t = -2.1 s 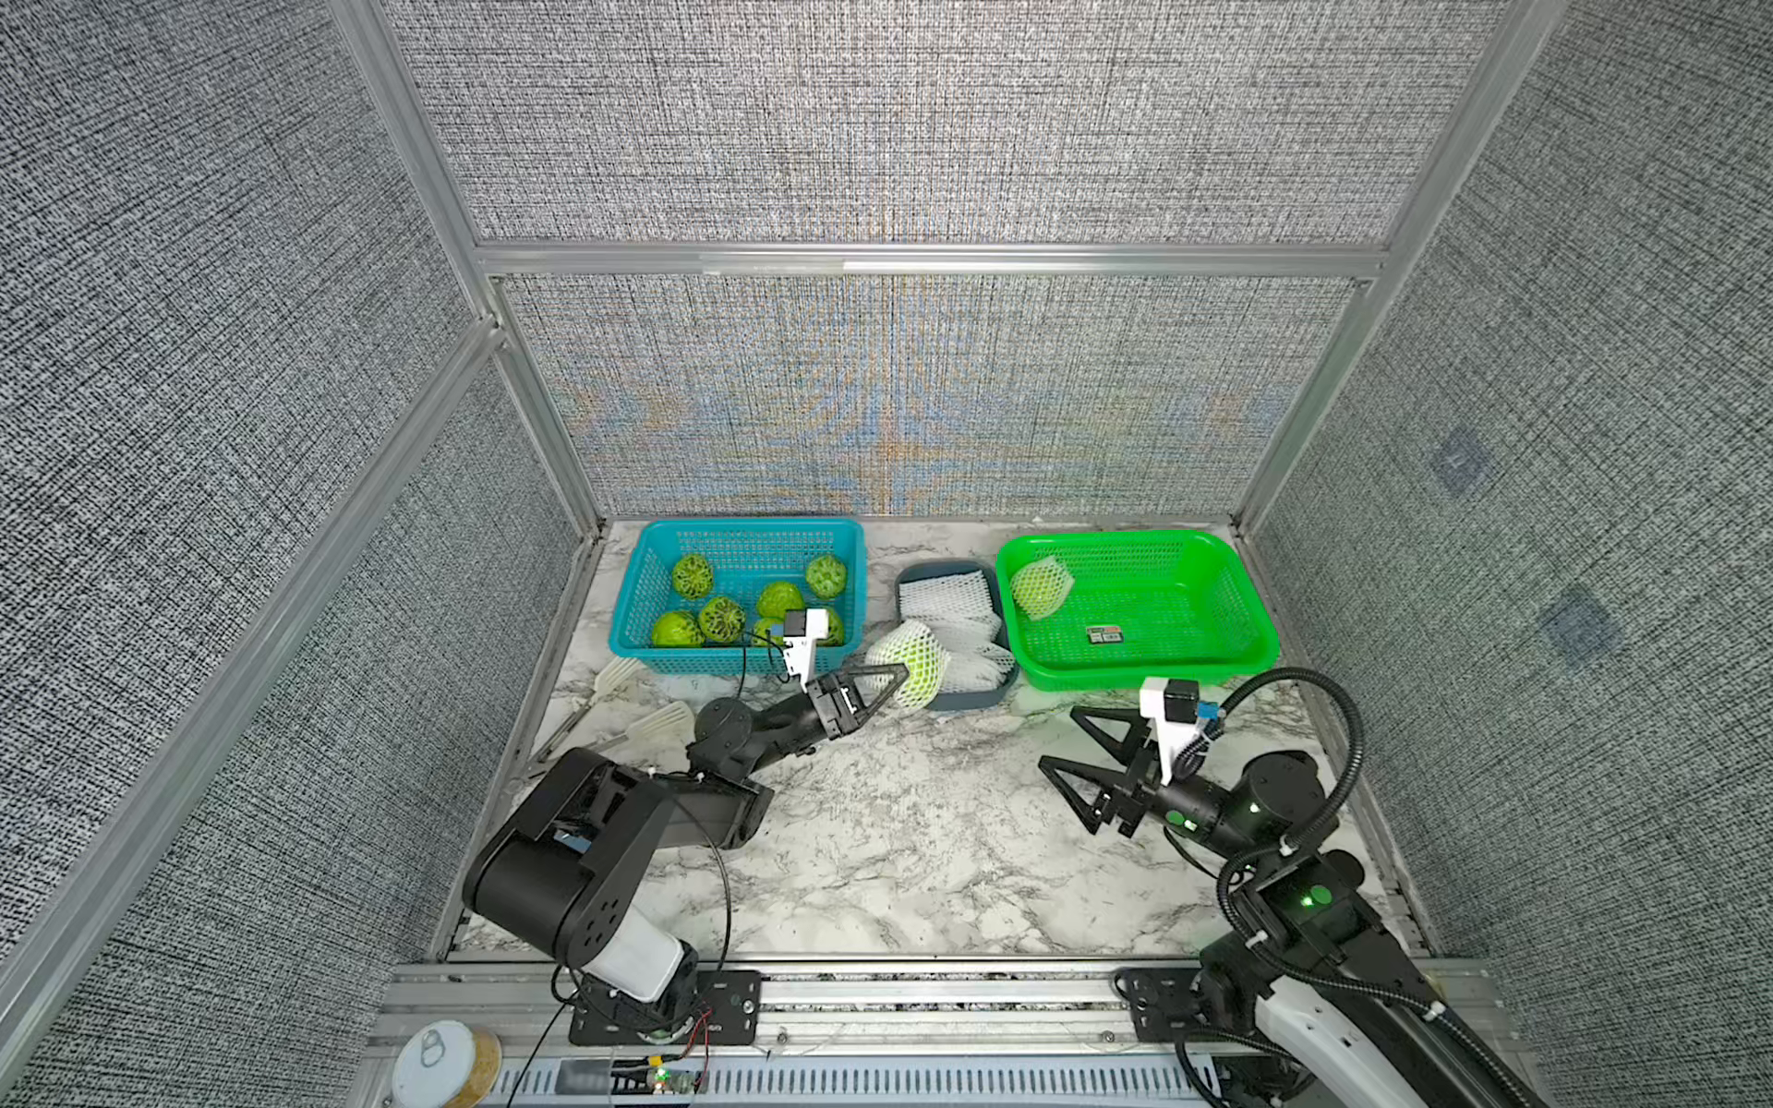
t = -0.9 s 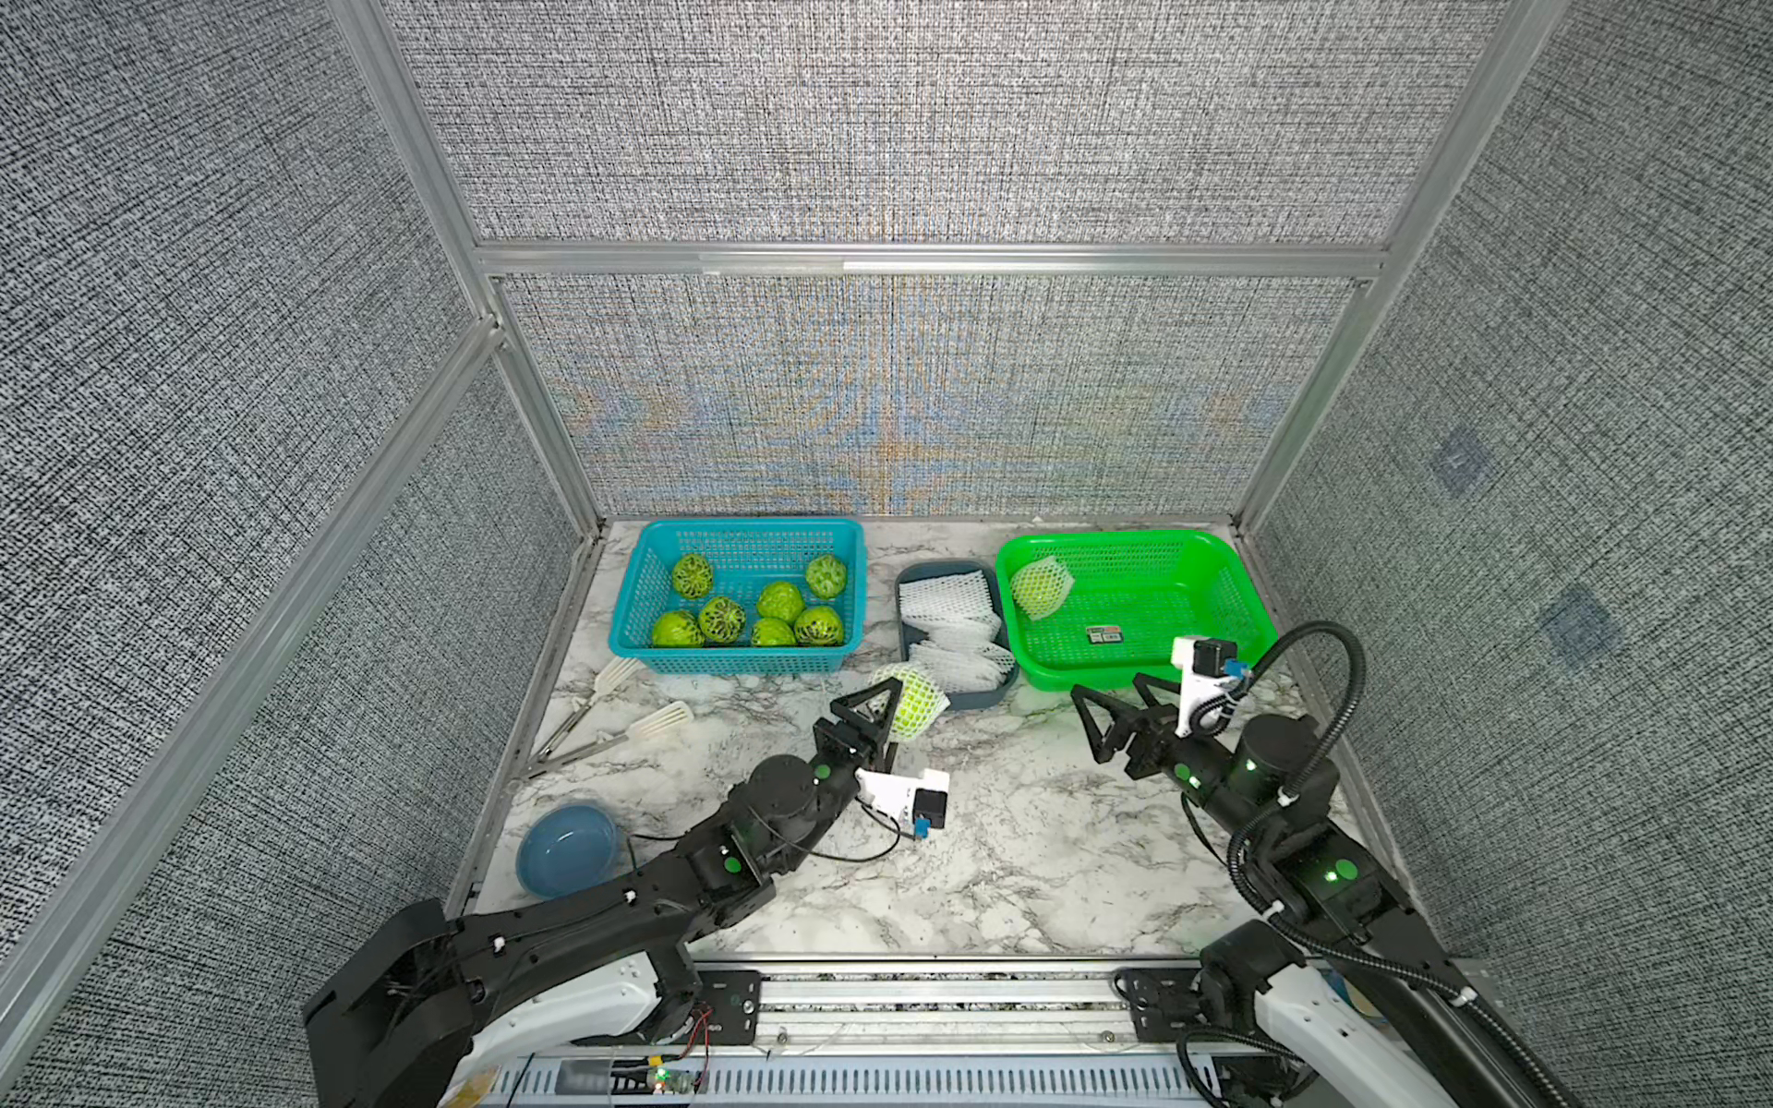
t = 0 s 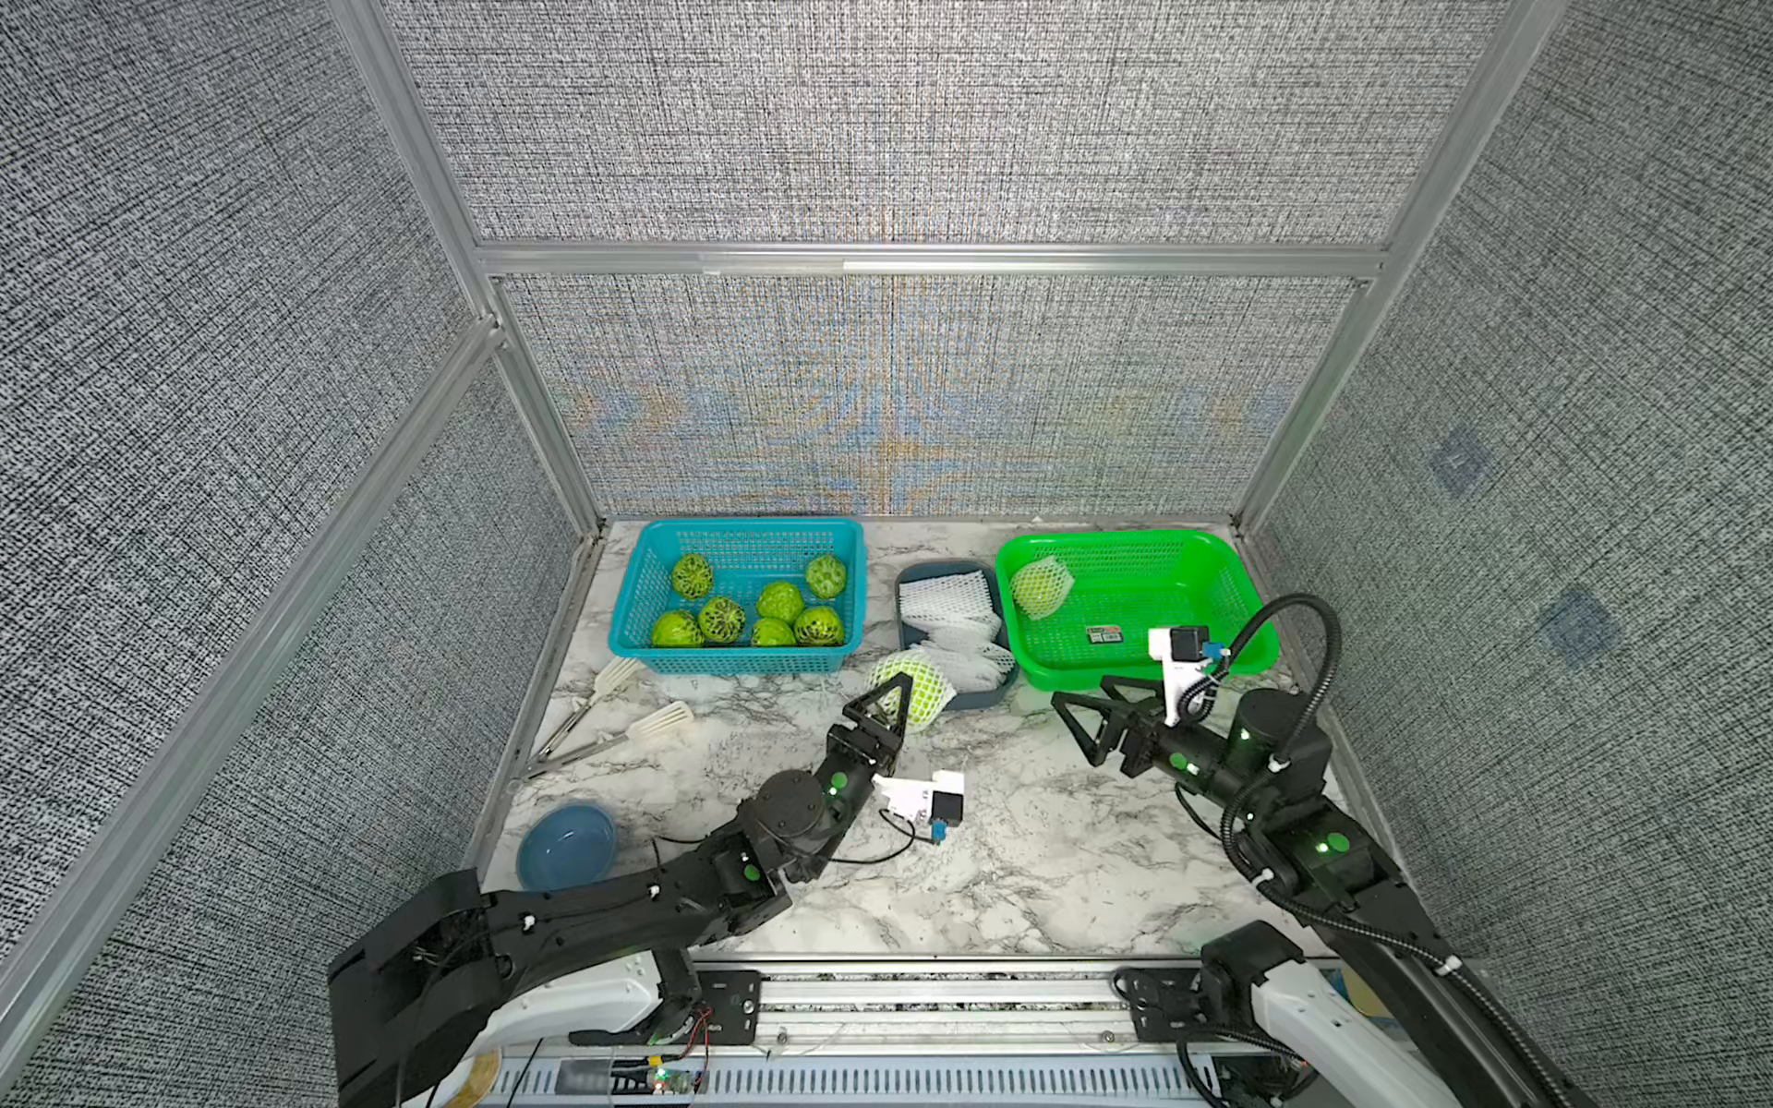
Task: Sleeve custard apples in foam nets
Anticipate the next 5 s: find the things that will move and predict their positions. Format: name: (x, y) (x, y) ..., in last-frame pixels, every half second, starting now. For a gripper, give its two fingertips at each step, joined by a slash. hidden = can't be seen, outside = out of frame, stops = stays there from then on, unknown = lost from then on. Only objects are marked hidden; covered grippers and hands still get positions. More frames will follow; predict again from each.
custard apple in white foam net: (917, 690) (981, 618) (1069, 560) (1095, 525) (1119, 537) (1133, 582) (1130, 587) (1122, 600) (1114, 619) stops
robot's left gripper: (906, 677)/(901, 701) (955, 597)/(983, 648) (1041, 541)/(1077, 585) (1081, 514)/(1116, 546) (1095, 535)/(1139, 544) (1112, 578)/(1155, 588) (1110, 582)/(1158, 595) (1099, 595)/(1150, 611) (1097, 594)/(1152, 614) (1096, 553)/(1160, 582) (963, 447)/(1043, 477)
robot's right gripper: (1056, 696)/(1100, 681) (1165, 661)/(1224, 662) (1273, 631)/(1352, 634) (1242, 582)/(1336, 592) (1229, 565)/(1325, 577) (1238, 580)/(1336, 589) (1236, 594)/(1335, 601) (1231, 594)/(1330, 600) (1229, 599)/(1327, 606) (1229, 588)/(1328, 596) (1200, 559)/(1290, 571)

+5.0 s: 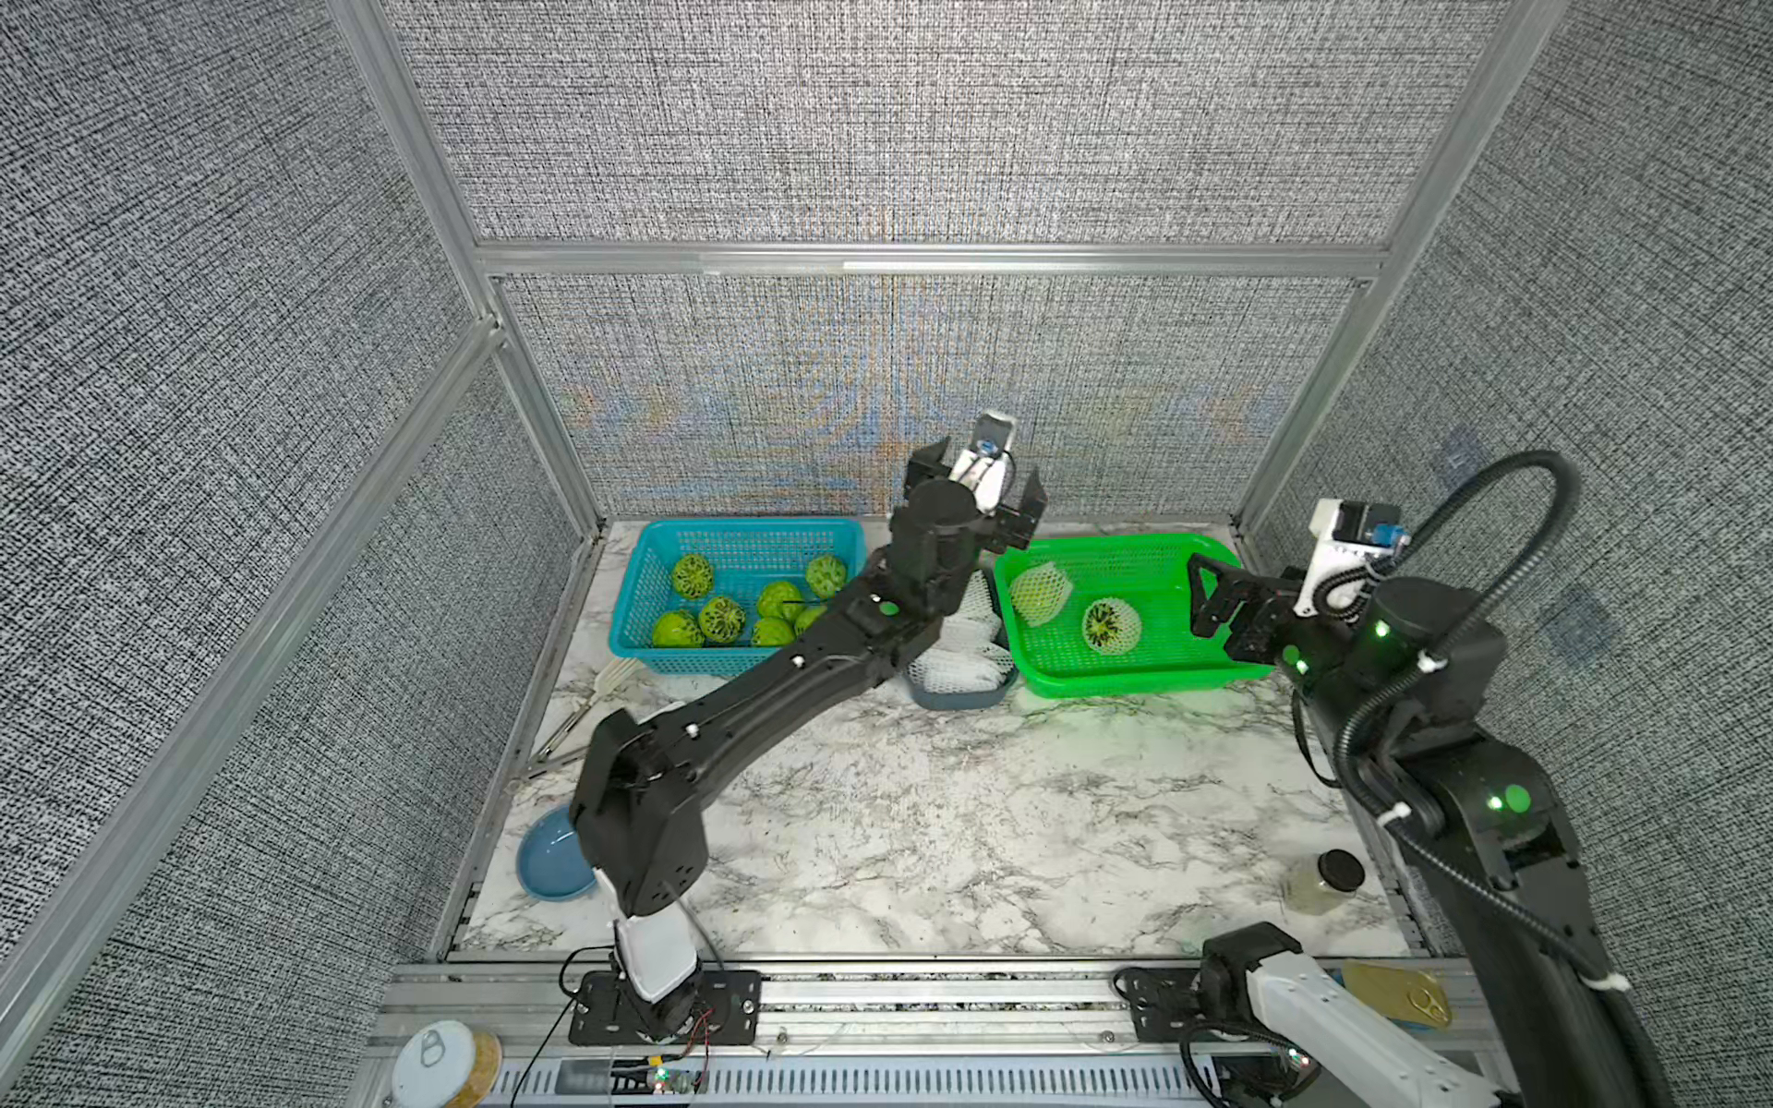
green custard apple: (779, 601) (779, 601) (779, 601) (779, 601) (779, 601) (775, 581) (772, 562) (804, 600) (875, 711) (929, 791) (933, 790)
robot's left gripper: (948, 439)/(1029, 468) (742, 486)/(823, 490) (723, 559)/(791, 543) (745, 586)/(805, 570) (745, 597)/(800, 586) (754, 601)/(798, 594) (746, 569)/(788, 562) (772, 559)/(818, 559) (870, 701)/(909, 725) (918, 774)/(953, 807) (923, 766)/(958, 797)
robot's right gripper: (1194, 557)/(1282, 570) (1099, 550)/(1157, 567) (1021, 604)/(1080, 610) (1011, 631)/(1071, 626) (1003, 630)/(1062, 626) (996, 628)/(1054, 624) (998, 623)/(1056, 621) (1010, 619)/(1069, 617) (1023, 614)/(1084, 615) (1031, 643)/(1093, 649) (1029, 638)/(1092, 644)

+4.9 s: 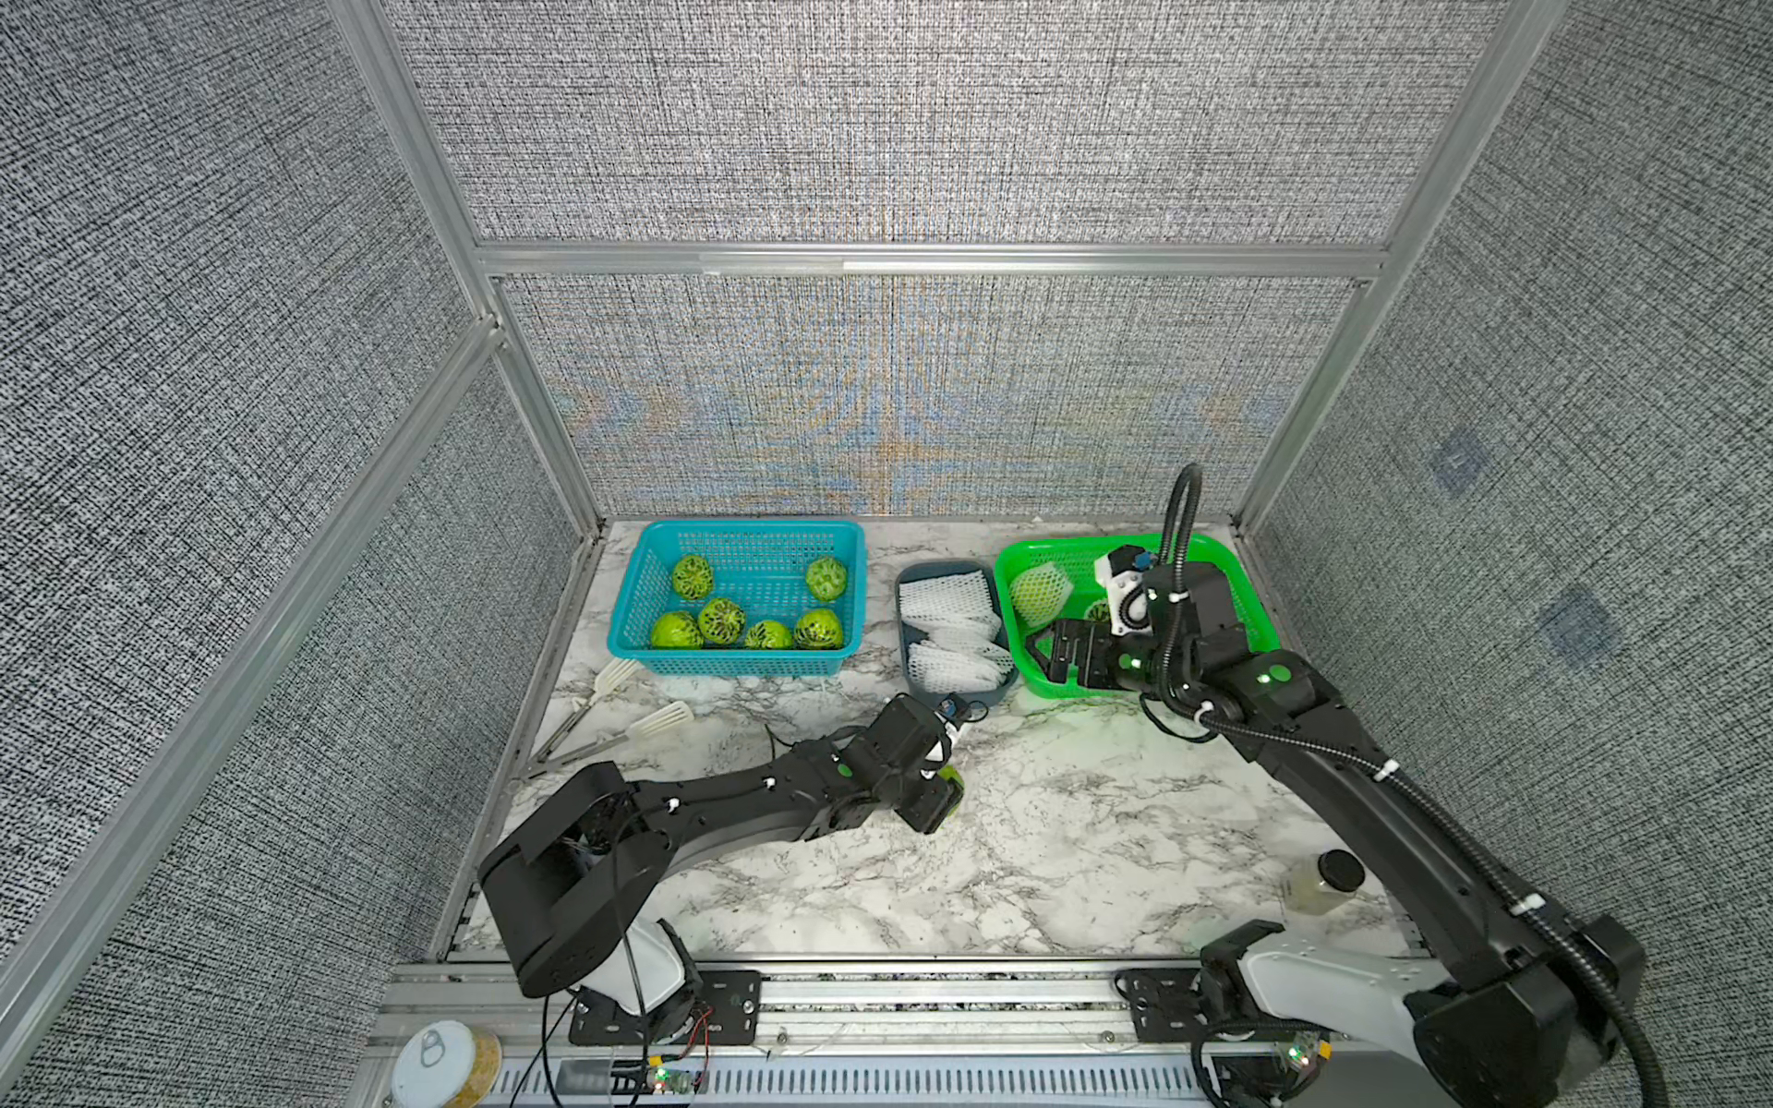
robot's left gripper: (923, 765)/(958, 796) (920, 769)/(955, 800) (912, 765)/(956, 803) (888, 641)/(958, 684) (796, 586)/(867, 600) (775, 593)/(839, 593) (781, 600)/(842, 599) (781, 604)/(842, 603) (786, 609)/(846, 610) (799, 617)/(846, 623) (844, 666)/(872, 681)
robot's right gripper: (1029, 641)/(1091, 648) (1031, 637)/(1094, 643) (1034, 636)/(1098, 642) (1017, 618)/(1081, 619) (951, 616)/(1005, 601) (929, 632)/(957, 599) (921, 619)/(942, 594) (921, 606)/(927, 599) (927, 566)/(929, 564) (947, 558)/(949, 557) (984, 632)/(985, 632)

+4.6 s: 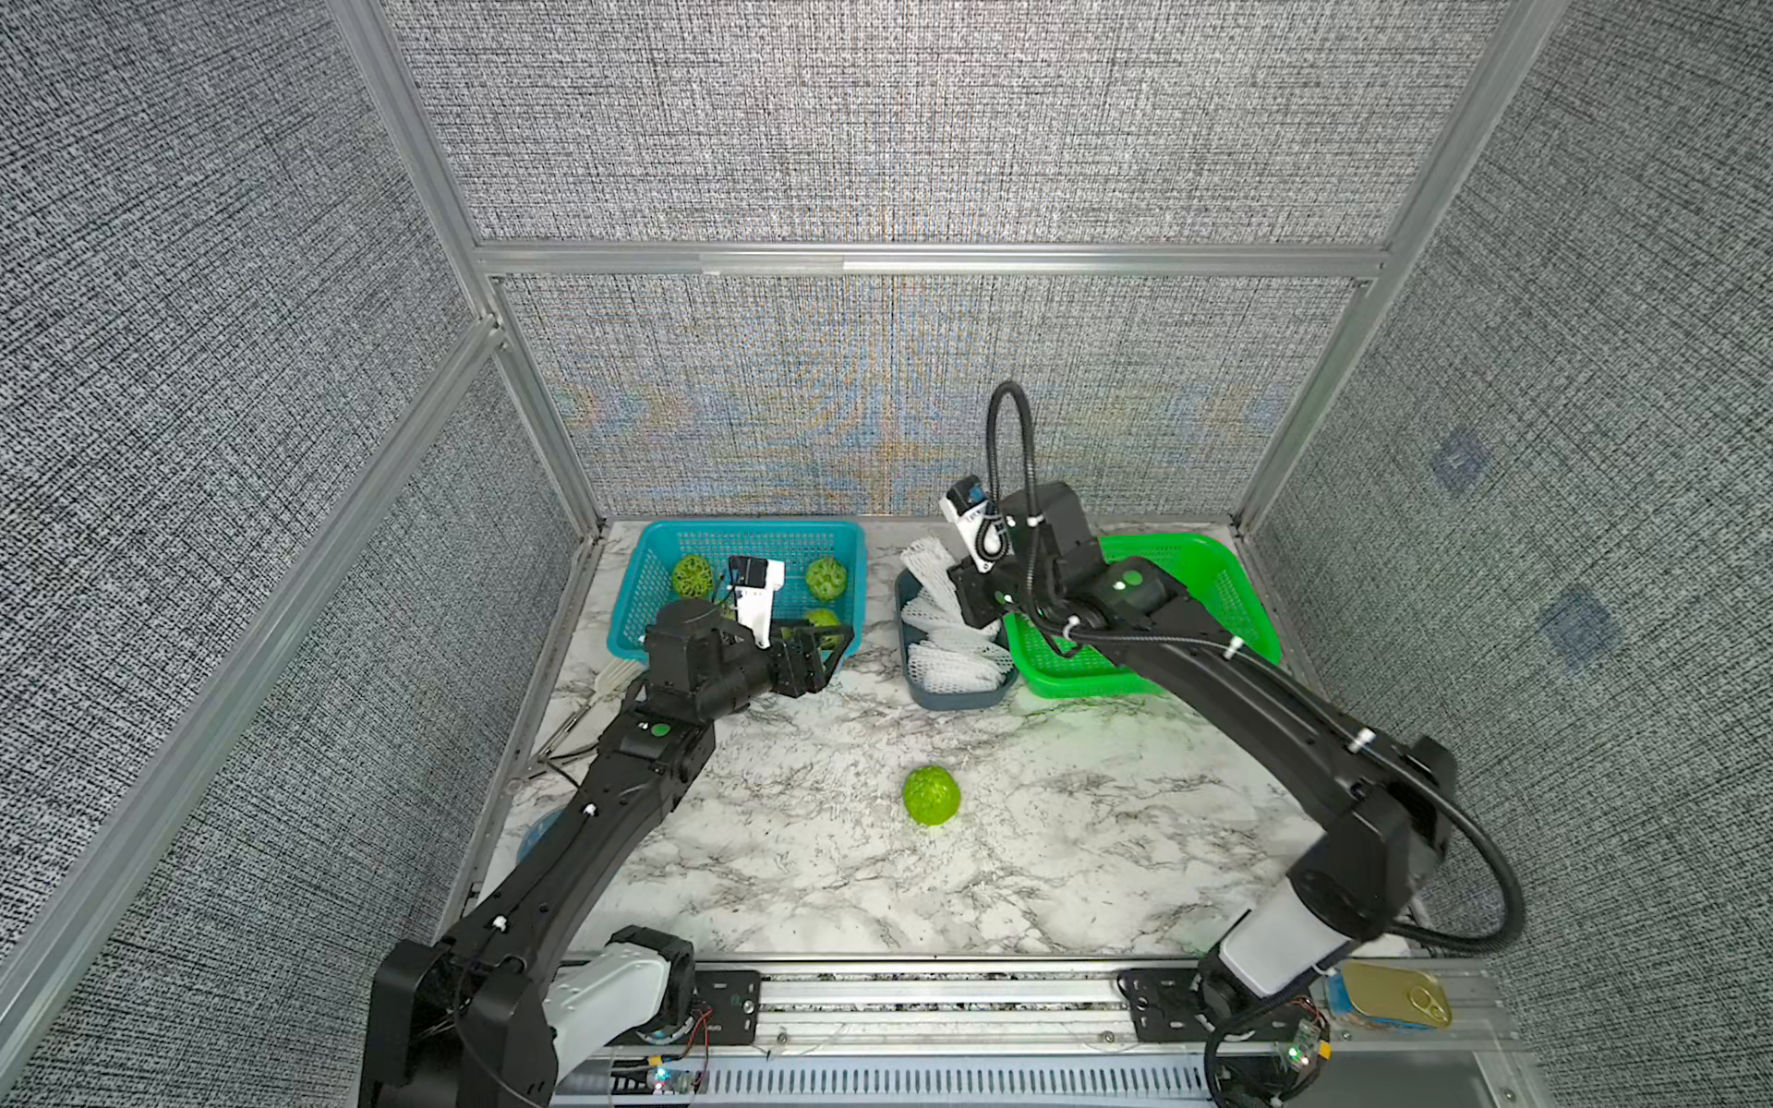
white foam net: (939, 582) (947, 632) (955, 683) (955, 707) (953, 709) (953, 715) (949, 723) (943, 724) stops
robot's left gripper: (810, 624)/(851, 632) (861, 681)/(889, 699) (897, 721)/(926, 738) (919, 724)/(948, 741) (934, 721)/(959, 736) (940, 725)/(957, 735) (940, 731)/(949, 736) (930, 734)/(939, 739) (919, 736)/(929, 741) (909, 740)/(920, 745) (905, 743)/(915, 748)
robot's right gripper: (953, 572)/(955, 571) (988, 647)/(990, 647) (982, 681)/(983, 682) (974, 689)/(975, 689) (971, 694)/(972, 694) (973, 694)/(974, 694) (966, 704)/(968, 704) (962, 709)/(962, 709) (951, 712)/(952, 712) stops

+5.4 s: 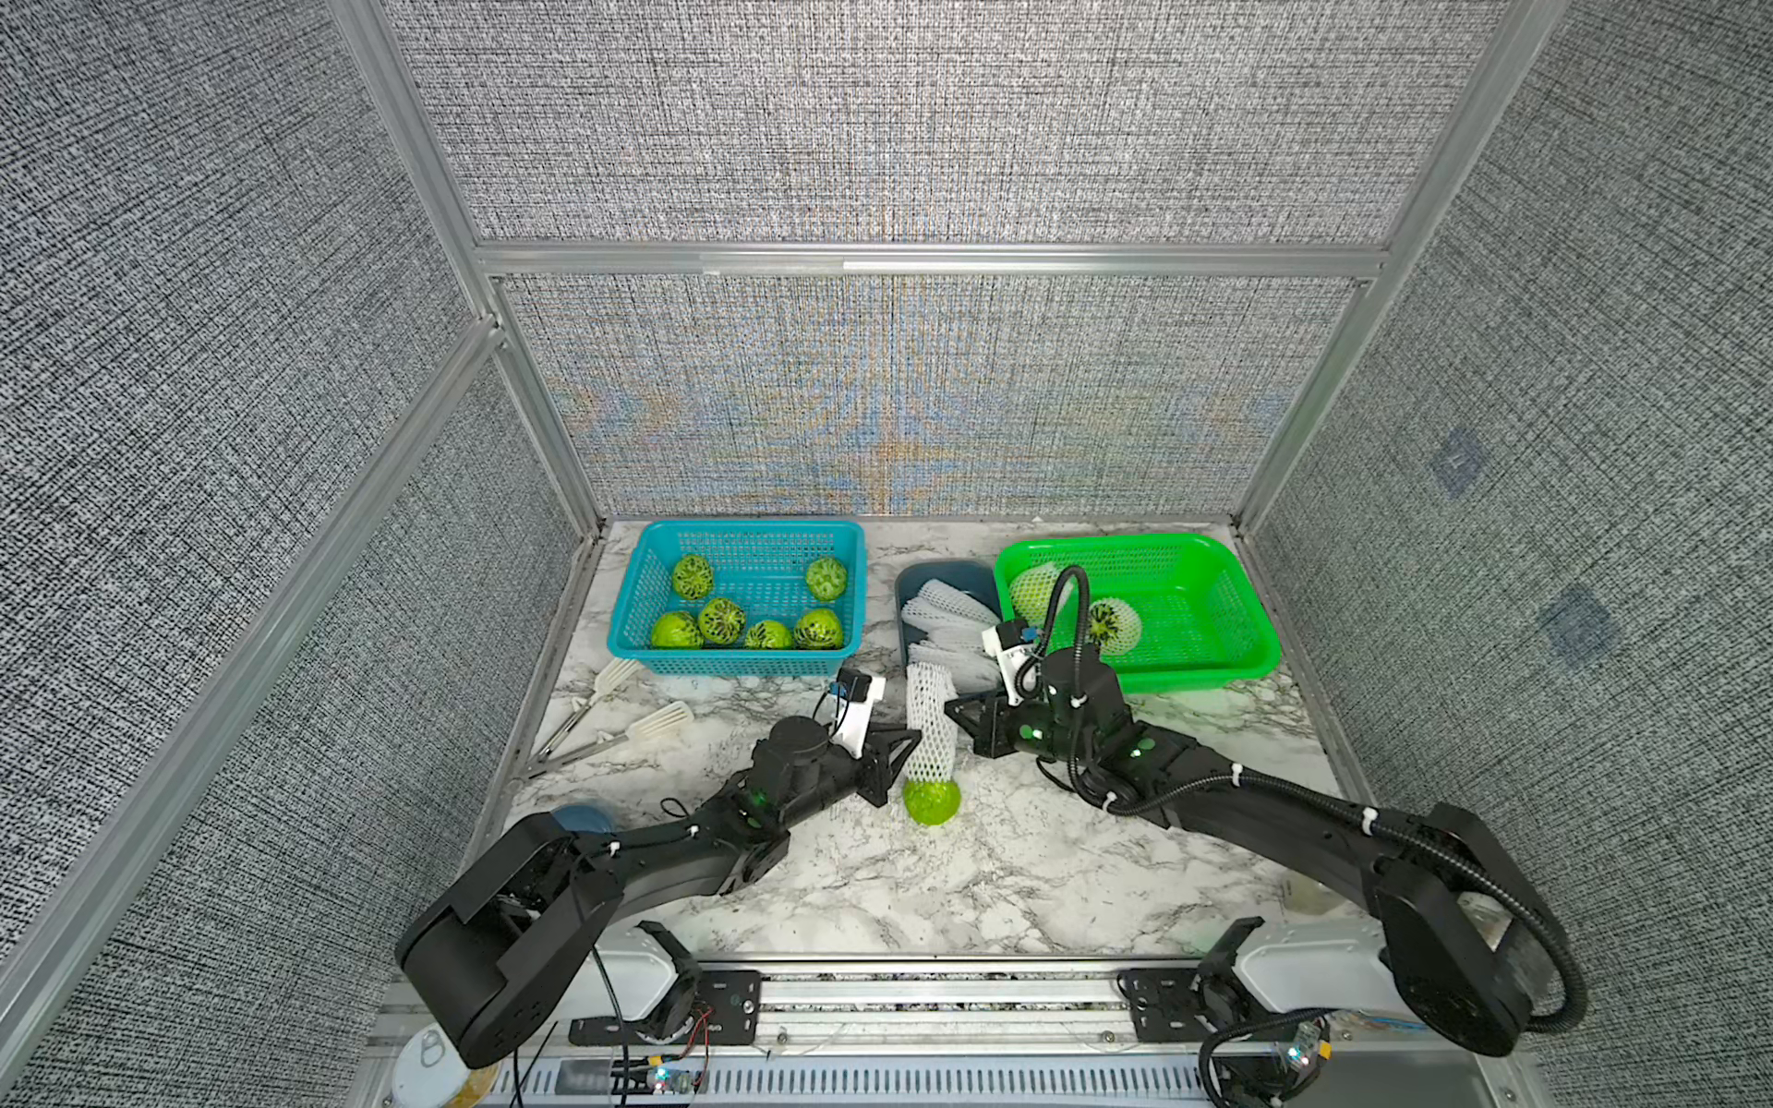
white foam net: (931, 723) (934, 734) (934, 753) (932, 764) (931, 771) stops
robot's left gripper: (910, 730)/(921, 736) (909, 741)/(919, 747) (908, 752)/(918, 758) (903, 763)/(913, 769) (895, 775)/(907, 782) (889, 773)/(909, 785) (887, 776)/(906, 787) (887, 773)/(906, 784) (898, 784)/(916, 795) (902, 789)/(921, 800) (894, 802)/(913, 812)
robot's right gripper: (946, 707)/(948, 707) (953, 716)/(954, 716) (951, 743)/(953, 742) (952, 756)/(954, 756) (950, 768)/(952, 767) (943, 763)/(967, 756) (952, 765)/(981, 757) (987, 735)/(1014, 739) (960, 765)/(988, 773) (949, 779)/(973, 787) (962, 766)/(990, 775)

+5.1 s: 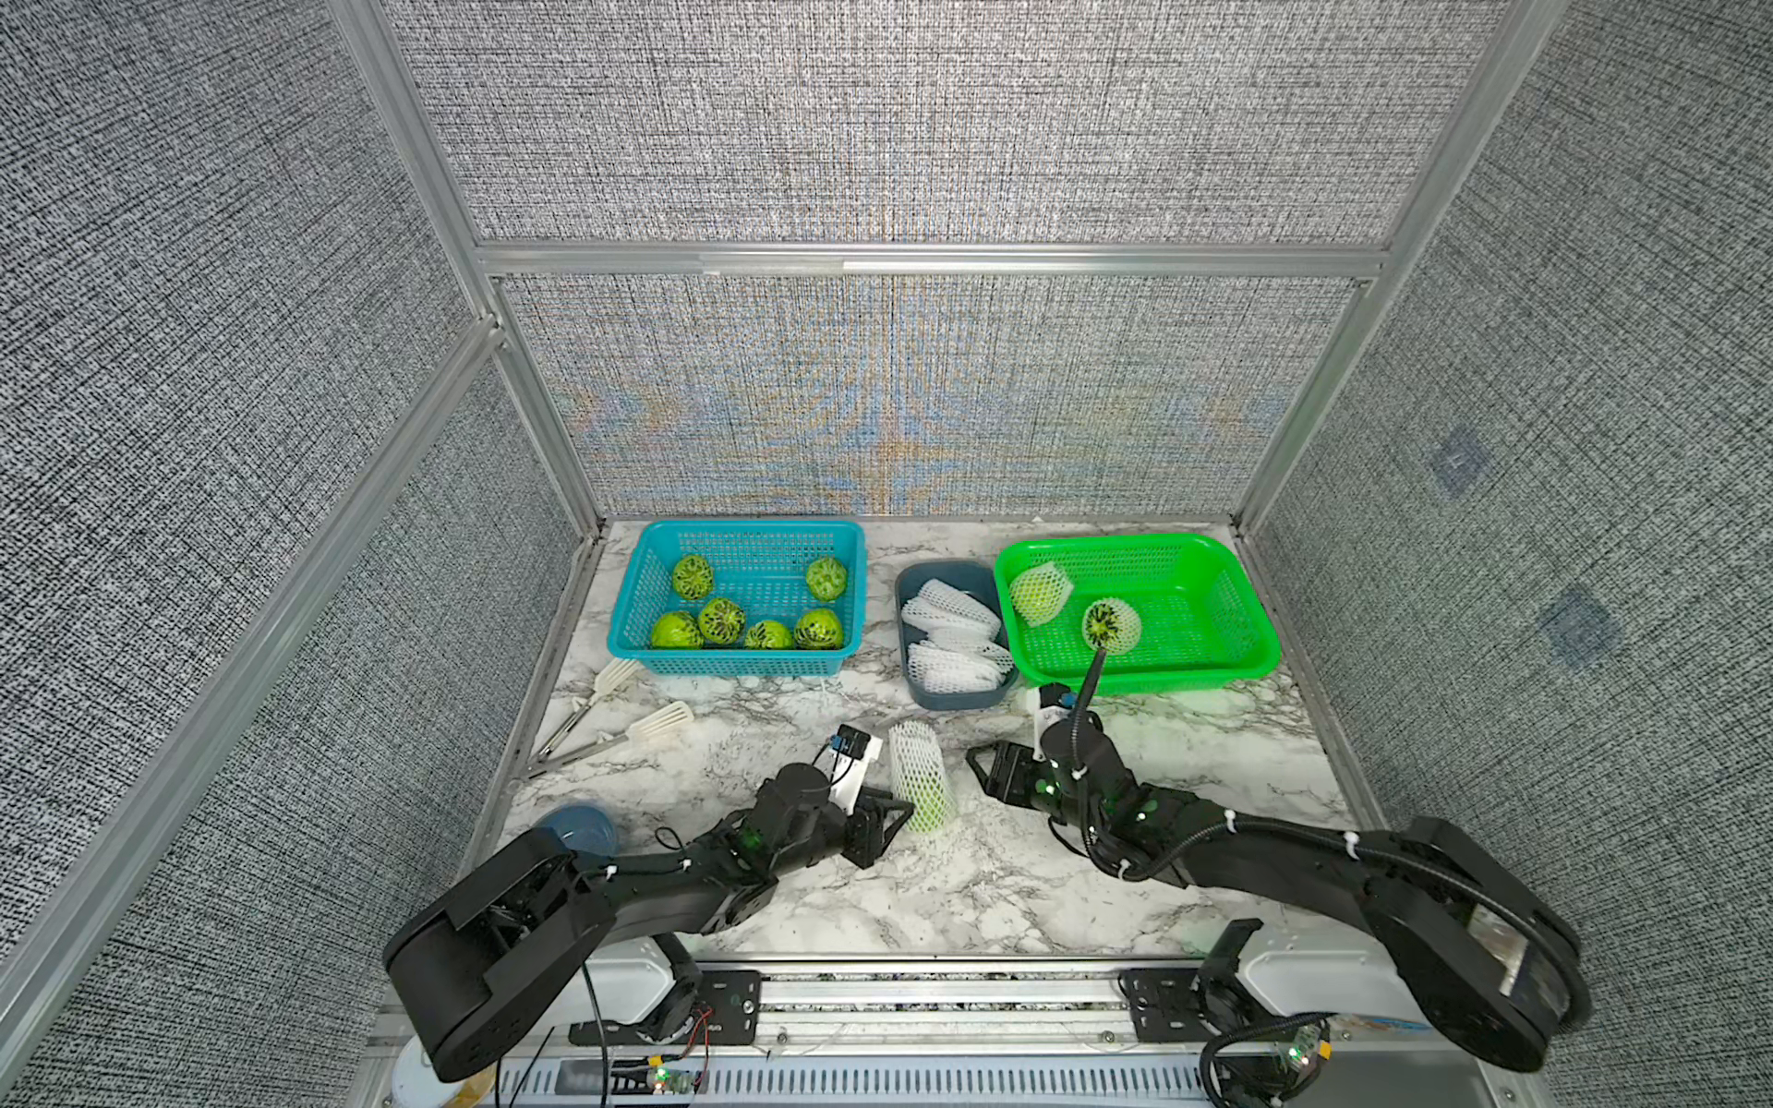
green custard apple: (925, 801) (922, 801) (922, 803) (921, 803) (920, 804) (921, 805) (922, 806) (925, 803) (950, 756) (967, 731) (975, 723)
white foam net: (920, 776) (917, 778) (917, 778) (915, 780) (915, 783) (916, 786) (917, 789) (920, 787) (950, 742) (964, 720) (972, 709)
robot's left gripper: (892, 798)/(912, 810) (842, 738)/(896, 766) (816, 726)/(880, 751) (813, 727)/(878, 752) (816, 729)/(880, 753) (814, 728)/(879, 751) (814, 727)/(879, 751) (814, 724)/(879, 747) (829, 705)/(894, 735) (888, 711)/(941, 758) (903, 707)/(953, 757)
robot's right gripper: (968, 755)/(1000, 763) (947, 747)/(987, 724) (889, 783)/(930, 746) (902, 785)/(938, 755) (901, 800)/(934, 771) (898, 812)/(937, 779) (894, 816)/(936, 780) (898, 808)/(939, 775) (924, 759)/(961, 747) (941, 728)/(965, 728) (952, 715)/(972, 716)

